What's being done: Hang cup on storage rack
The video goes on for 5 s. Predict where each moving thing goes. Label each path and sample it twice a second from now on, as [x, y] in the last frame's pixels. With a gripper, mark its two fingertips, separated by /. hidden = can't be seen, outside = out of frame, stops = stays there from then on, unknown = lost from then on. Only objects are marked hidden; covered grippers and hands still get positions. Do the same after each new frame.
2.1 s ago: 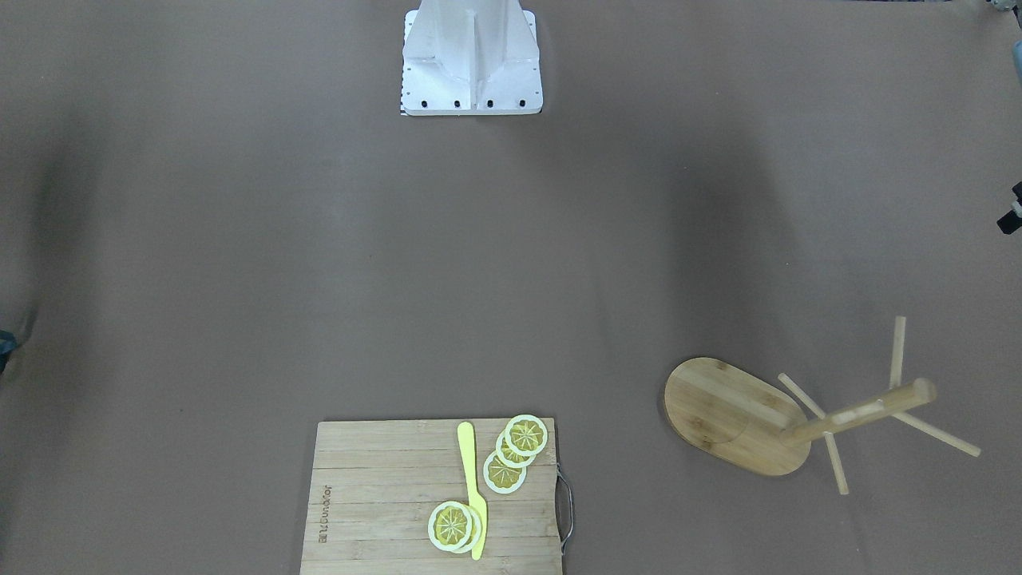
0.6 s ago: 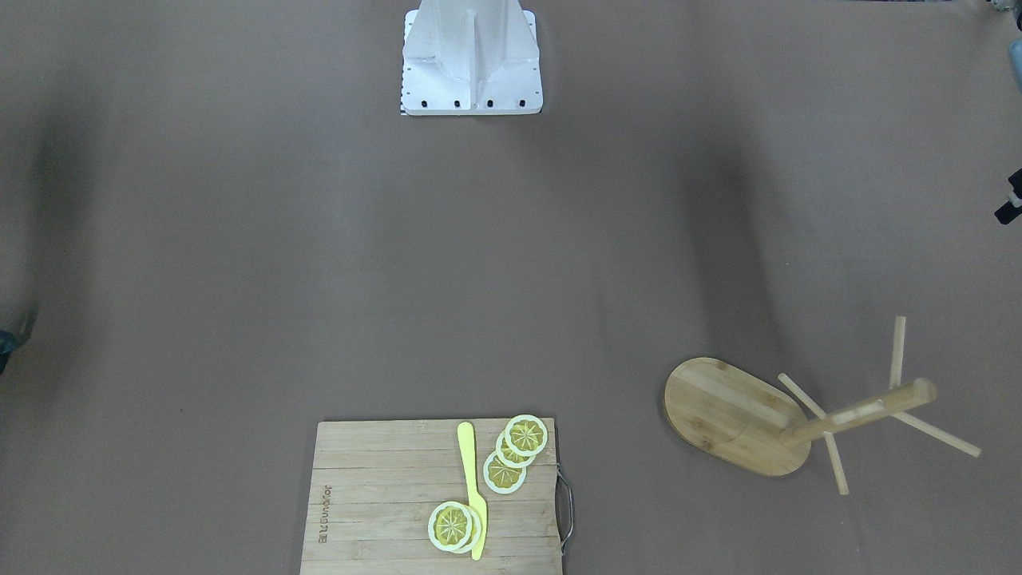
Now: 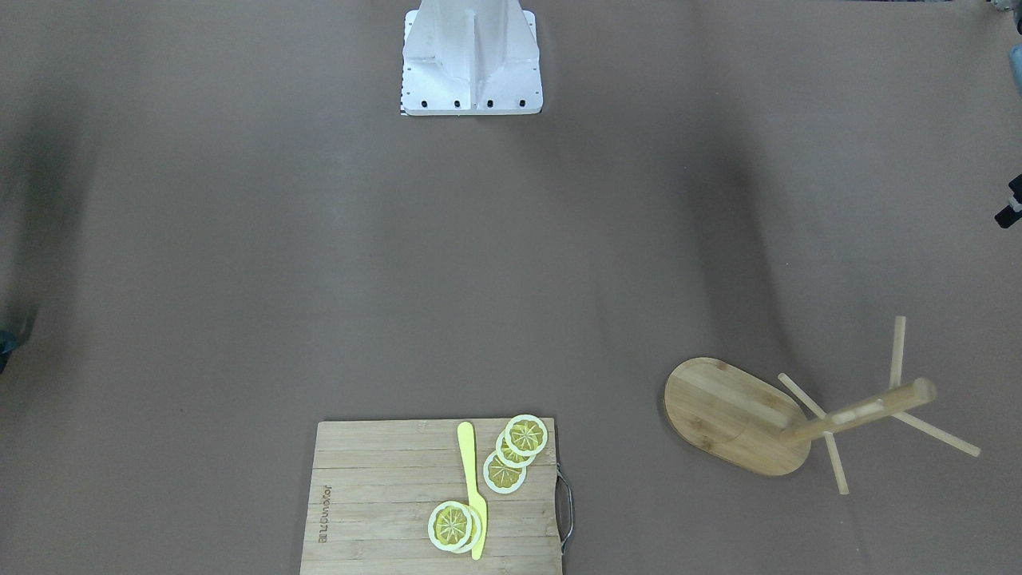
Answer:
blue mug: [2, 350] [2, 350] [2, 350] [2, 350] [2, 353] [2, 356] [94, 346] [268, 307] [442, 267] [470, 266] [475, 271]
robot's left gripper: outside/[1000, 226] outside/[1001, 228] outside/[1001, 229] outside/[1001, 230] outside/[1001, 231] outside/[1000, 231] outside/[997, 231] outside/[990, 235] outside/[988, 238] outside/[988, 239] [1017, 261]/[963, 245]
robot's right gripper: outside outside outside outside outside outside [50, 349]/[47, 350] [290, 308]/[288, 309] [427, 268]/[425, 268] [454, 270]/[445, 269] [476, 269]/[422, 267]

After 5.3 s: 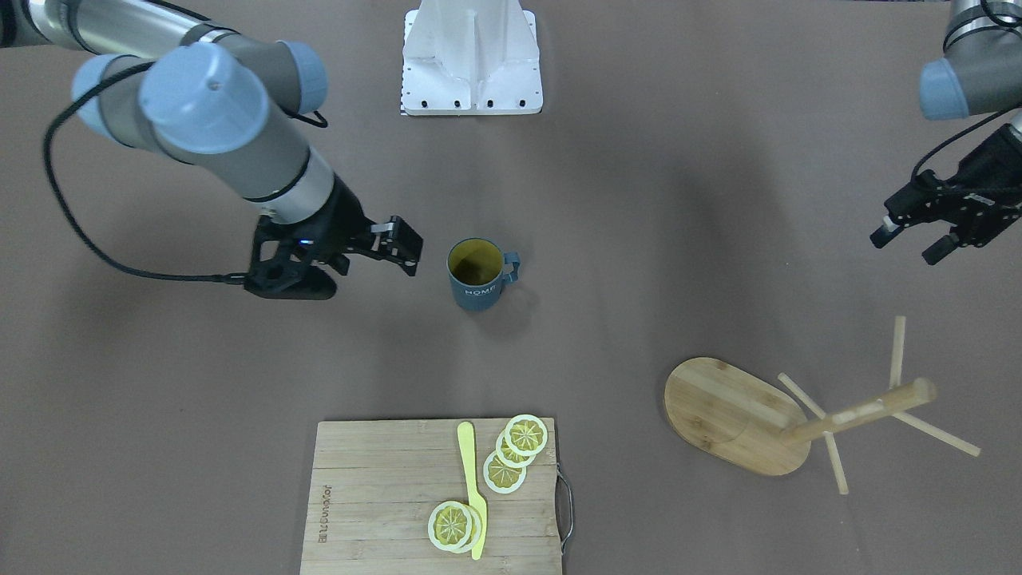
blue mug: [477, 275] [477, 275] [477, 275] [477, 275] [477, 275] [477, 275] [477, 275] [477, 275] [479, 276] [487, 281] [549, 309]
robot's left gripper: [927, 262]/[878, 246] [776, 268]/[725, 244] [621, 271]/[585, 244] [577, 289]/[544, 248] [553, 283]/[525, 237] [539, 290]/[513, 245] [531, 287]/[508, 248] [520, 283]/[500, 252] [514, 280]/[506, 268] [511, 277]/[504, 268] [575, 311]/[565, 302]
robot's right gripper: [414, 274]/[352, 273] [264, 300]/[201, 301] [200, 312]/[136, 311] [172, 317]/[108, 316] [167, 319]/[102, 318] [162, 322]/[96, 321] [159, 322]/[94, 321] [161, 321]/[95, 320] [163, 319]/[97, 319] [158, 318]/[93, 317] [144, 317]/[78, 316]

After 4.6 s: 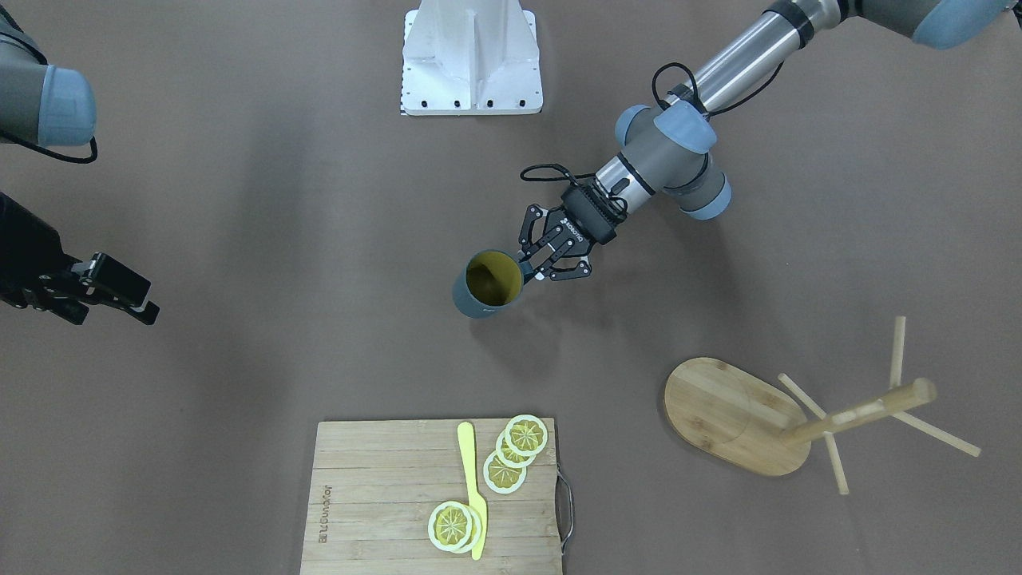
blue mug: [489, 283] [570, 319] [652, 352] [726, 377] [762, 387] [789, 394] [780, 389] [756, 377] [755, 381] [784, 406] [802, 415]
robot's left gripper: [519, 283]/[511, 273] [593, 314]/[583, 306] [630, 309]/[628, 304] [688, 332]/[696, 331] [735, 344]/[748, 345] [736, 348]/[749, 349] [728, 341]/[741, 341] [693, 324]/[704, 322] [700, 327]/[711, 326] [725, 356]/[738, 355] [746, 373]/[760, 373]
robot's right gripper: [154, 318]/[88, 317] [143, 315]/[77, 314] [140, 315]/[74, 314] [139, 316]/[73, 314] [147, 320]/[79, 318] [157, 318]/[89, 317] [165, 315]/[97, 314] [174, 313]/[106, 312] stops

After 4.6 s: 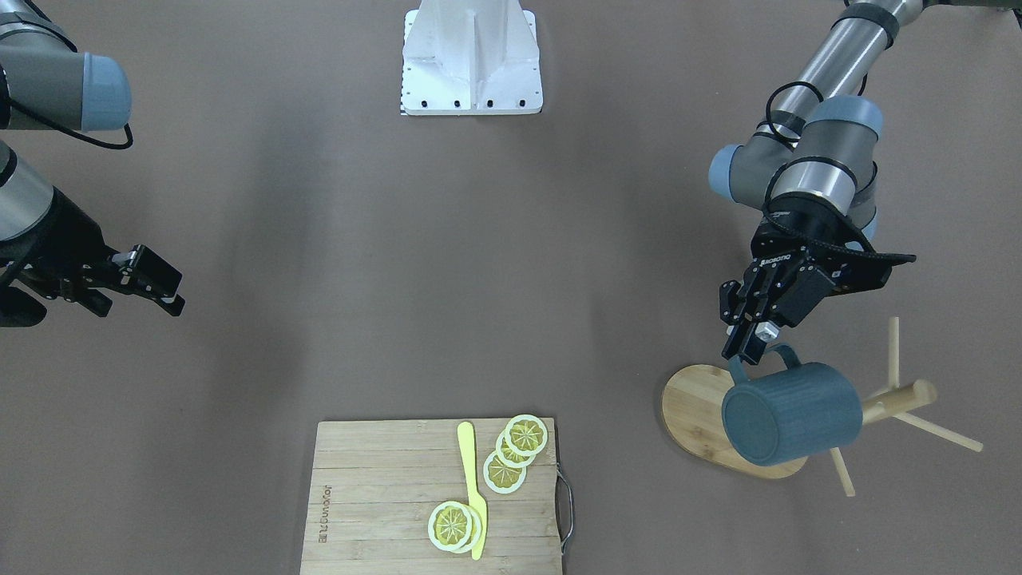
blue mug: [792, 412] [806, 416] [820, 419] [834, 423] [838, 430] [841, 438] [842, 441] [838, 437] [836, 434] [842, 441] [842, 442]
robot's left gripper: [731, 361]/[744, 361] [754, 378]/[768, 378] [770, 381]/[784, 382] [780, 377]/[794, 379] [784, 375]/[798, 376] [775, 371]/[816, 375] [784, 334]/[851, 336] [833, 291]/[864, 277] [893, 276]/[883, 254] [976, 288]/[933, 273] outside/[968, 288]
robot's right gripper: [178, 311]/[111, 310] [177, 309]/[110, 309] [179, 308]/[112, 308] [182, 307]/[115, 307] [184, 306]/[117, 307] [185, 305]/[118, 306] [190, 305]/[123, 305] [183, 303]/[116, 303] [161, 312]/[92, 310] [110, 326]/[35, 321] [5, 317]/outside

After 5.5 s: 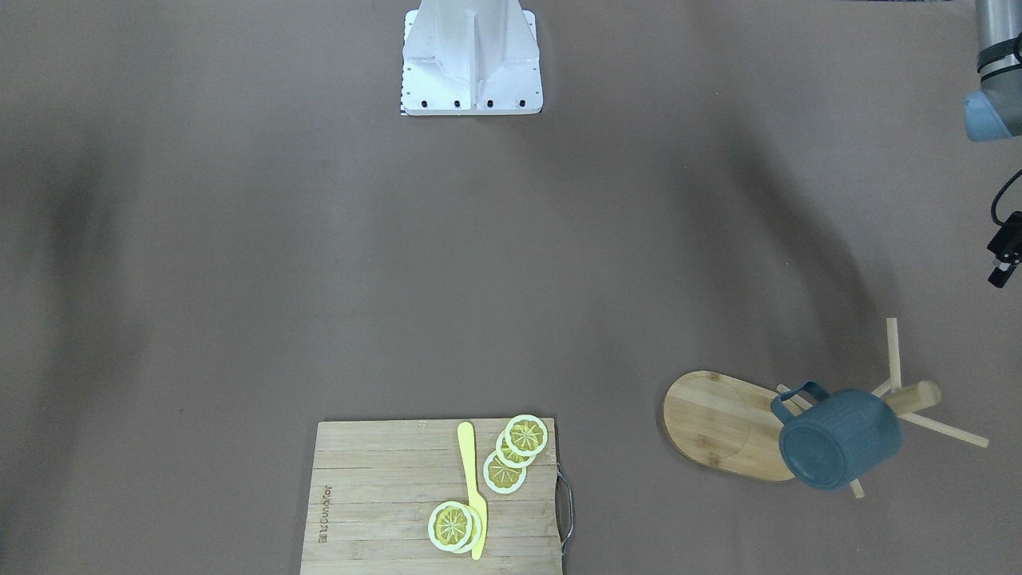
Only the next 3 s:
robot's left gripper: outside/[994, 287] outside/[985, 276] [1016, 263]/[963, 255] [1008, 244]/[955, 234] [1007, 228]/[955, 220] [1005, 231]/[953, 224] [1005, 237]/[953, 230]

